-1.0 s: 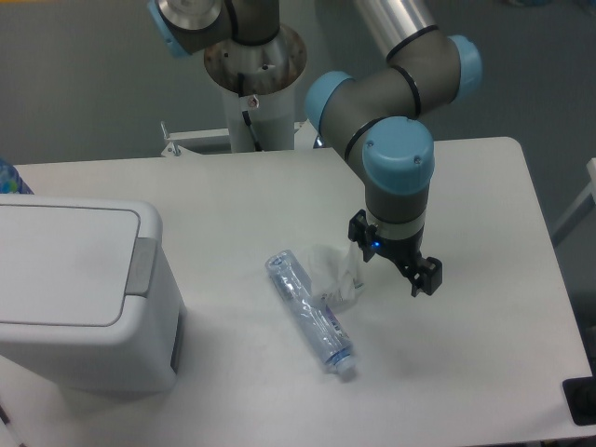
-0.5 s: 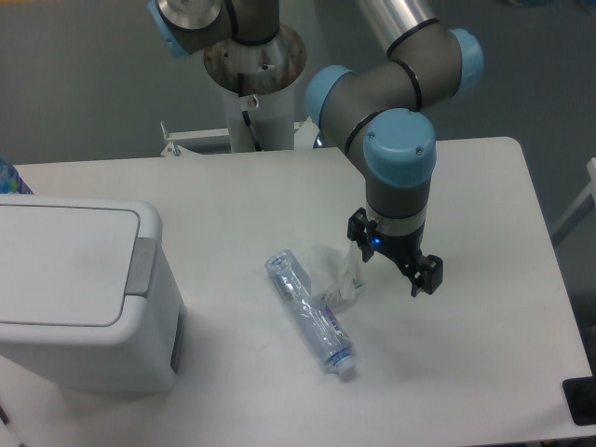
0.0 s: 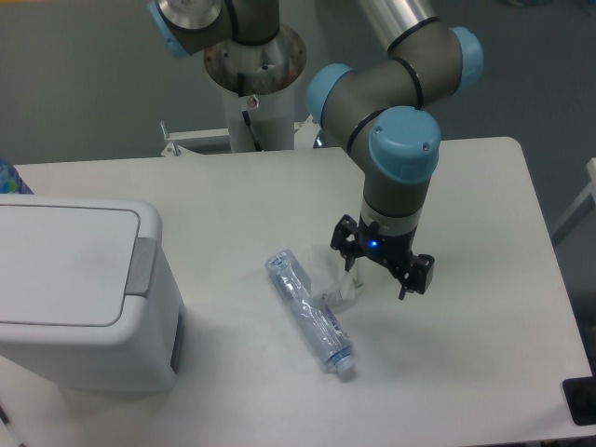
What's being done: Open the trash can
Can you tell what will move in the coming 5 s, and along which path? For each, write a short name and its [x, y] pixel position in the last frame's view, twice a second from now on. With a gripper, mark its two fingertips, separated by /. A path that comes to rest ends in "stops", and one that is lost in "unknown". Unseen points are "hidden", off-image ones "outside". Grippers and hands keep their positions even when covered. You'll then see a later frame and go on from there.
white trash can lid: [63, 264] [63, 264] [63, 264] [63, 264] [63, 264] [63, 264] [63, 264] [63, 264] [63, 264] [43, 238] [16, 203]
gripper: [404, 292]/[354, 265] [375, 299]/[321, 277] [330, 298]/[272, 278] [290, 285]/[227, 265] [256, 280]/[191, 256] [224, 277]/[157, 250] [212, 289]/[146, 261] [212, 293]/[146, 266] [208, 297]/[143, 270] stops

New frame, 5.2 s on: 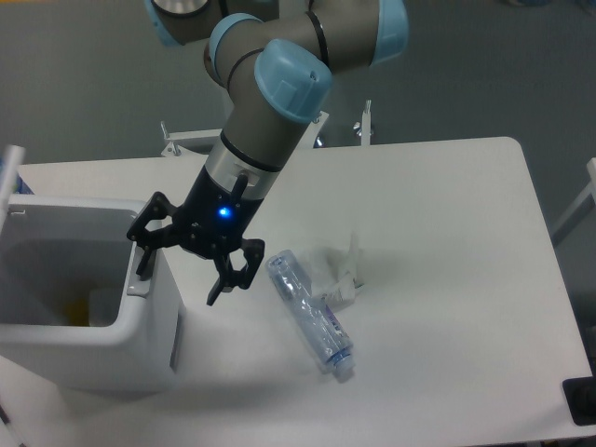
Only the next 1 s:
gripper: [208, 298]/[143, 270] [208, 298]/[142, 270] [293, 298]/[226, 274]

